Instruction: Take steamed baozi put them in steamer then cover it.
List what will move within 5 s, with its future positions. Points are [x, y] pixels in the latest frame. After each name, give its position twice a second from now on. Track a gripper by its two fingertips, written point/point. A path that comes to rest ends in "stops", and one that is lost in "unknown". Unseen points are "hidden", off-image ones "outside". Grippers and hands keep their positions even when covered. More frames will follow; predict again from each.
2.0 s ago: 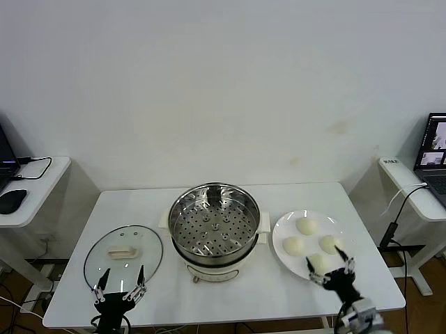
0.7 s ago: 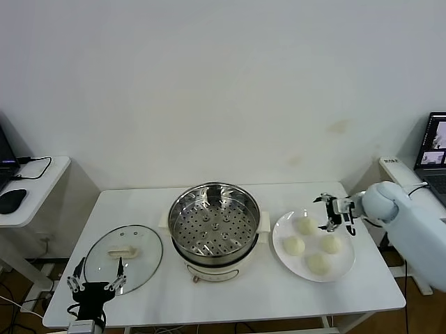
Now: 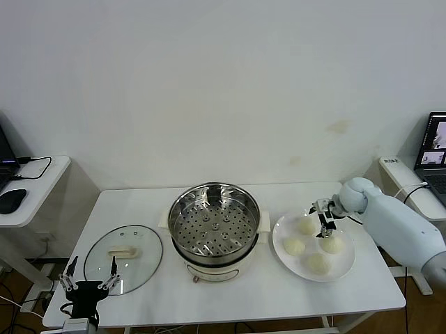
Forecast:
white baozi: [307, 225] [307, 225] [306, 225] [310, 208] [277, 173] [223, 186] [212, 200] stops
robot's left gripper: [76, 256]/[113, 256] [75, 256]/[112, 256] [74, 256]/[111, 256] [79, 253]/[116, 253] [79, 251]/[116, 252] [74, 247]/[112, 248] [74, 247]/[112, 247] [73, 245]/[111, 245] [75, 242]/[113, 242] [78, 244]/[115, 245] [75, 248]/[112, 249]
robot's right gripper: [311, 215]/[316, 237] [307, 216]/[312, 236] [309, 218]/[312, 232] [305, 190]/[309, 206] [259, 163]/[266, 180] [211, 187]/[225, 199] [207, 198]/[222, 205] [204, 194]/[226, 204] [237, 176]/[254, 197] [299, 197]/[309, 223] [308, 224]/[317, 249]

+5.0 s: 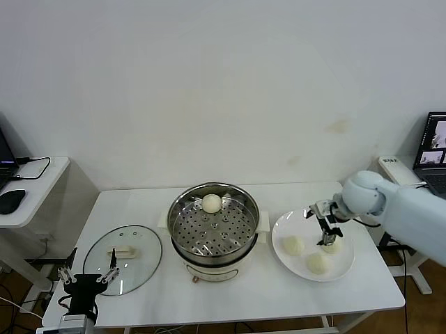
white baozi: [293, 246] [293, 246] [292, 236] [289, 220] [286, 204] [253, 194] [206, 208] [193, 221] stops
robot's left gripper: [75, 248]/[112, 249] [70, 248]/[108, 249] [71, 249]/[109, 249] [72, 246]/[110, 247] [76, 240]/[114, 242] [71, 239]/[109, 240] [68, 238]/[107, 238] [70, 237]/[108, 238] [71, 235]/[109, 236] [80, 238]/[117, 240] [79, 242]/[116, 244]
robot's right gripper: [308, 224]/[317, 249] [295, 231]/[302, 255] [294, 237]/[300, 255] [297, 234]/[301, 249] [294, 195]/[297, 212] [239, 184]/[241, 202] [205, 205]/[206, 222] [195, 213]/[195, 232] [223, 199]/[227, 225] [291, 209]/[301, 236] [318, 237]/[330, 263]

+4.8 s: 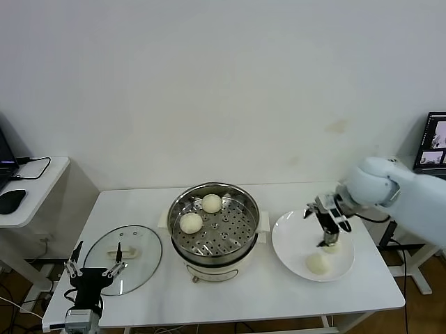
white baozi: [318, 263] [318, 263] [317, 263] [313, 257] [293, 231] [272, 206] [251, 191] [230, 218] [212, 240] stops
robot's left gripper: [81, 241]/[118, 243] [78, 243]/[115, 245] [76, 243]/[114, 244] [76, 243]/[113, 245] [76, 242]/[114, 243] [74, 239]/[111, 241] [68, 239]/[106, 240] [64, 240]/[103, 239] [62, 240]/[101, 239] [60, 236]/[99, 236] [67, 236]/[105, 237]
robot's right gripper: [312, 226]/[323, 252] [322, 247]/[334, 273] [318, 251]/[328, 276] [315, 253]/[322, 272] [316, 235]/[321, 253] [289, 181]/[294, 200] [232, 194]/[242, 212] [210, 227]/[227, 240] [202, 234]/[225, 248] [231, 199]/[251, 220] [303, 192]/[314, 218]

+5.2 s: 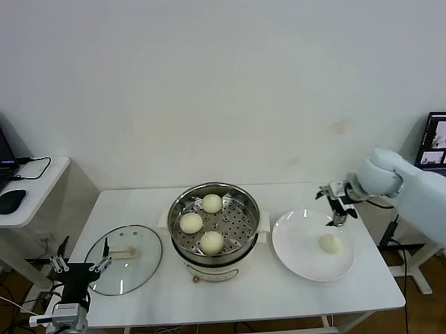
white baozi: [330, 244] [330, 244] [330, 244] [327, 237] [319, 216] [298, 200] [244, 197] [233, 211] [233, 219] stops
robot's right gripper: [324, 203]/[332, 228] [338, 223]/[343, 247] [332, 231]/[337, 254] [330, 235]/[333, 252] [332, 221]/[335, 238] [291, 180]/[294, 199] [241, 187]/[242, 206] [235, 205]/[236, 224] [236, 199]/[237, 225] [239, 181]/[232, 208] [269, 172]/[247, 190]

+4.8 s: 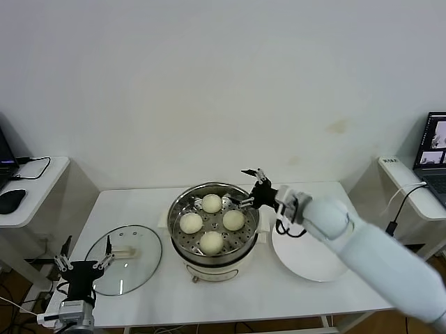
glass lid with cream handle: [123, 260] [123, 260] [123, 260] [123, 260] [123, 260] [123, 260] [118, 259] [105, 253] [93, 233] [135, 218] [172, 210]
robot's left gripper: [70, 235]/[107, 235] [74, 231]/[107, 238] [100, 237]/[111, 253] [115, 242]/[118, 258] [120, 232]/[123, 249] [122, 229]/[125, 243] [122, 235]/[123, 240] [112, 229]/[112, 231] [90, 209]/[91, 211] [126, 191]/[127, 193] [171, 181]/[172, 183]
robot's right gripper: [245, 170]/[230, 194] [312, 199]/[286, 209] [361, 249]/[332, 251] [372, 270]/[342, 270] [371, 279]/[341, 279] [369, 282]/[339, 282] [366, 283]/[336, 283] [361, 280]/[331, 282] [355, 279]/[325, 283] [346, 272]/[317, 278] [336, 271]/[307, 277]

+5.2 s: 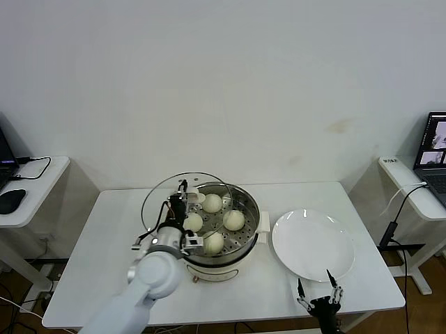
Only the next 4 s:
glass lid with cream handle: [187, 208] [206, 211] [213, 215] stops
robot's left gripper: [184, 180]/[185, 182] [205, 183]/[206, 184] [215, 186]/[215, 188] [215, 190]/[215, 192] [215, 191]/[215, 192] [216, 189]/[217, 197] [206, 187]/[213, 207] [154, 204]/[180, 222] [122, 250]/[154, 254]
robot's right gripper: [331, 271]/[303, 279] [326, 272]/[299, 280] [326, 273]/[299, 281] [324, 274]/[297, 282] [324, 274]/[297, 283] [323, 274]/[297, 283] [325, 276]/[298, 284] [323, 278]/[296, 286] [323, 280]/[296, 288]

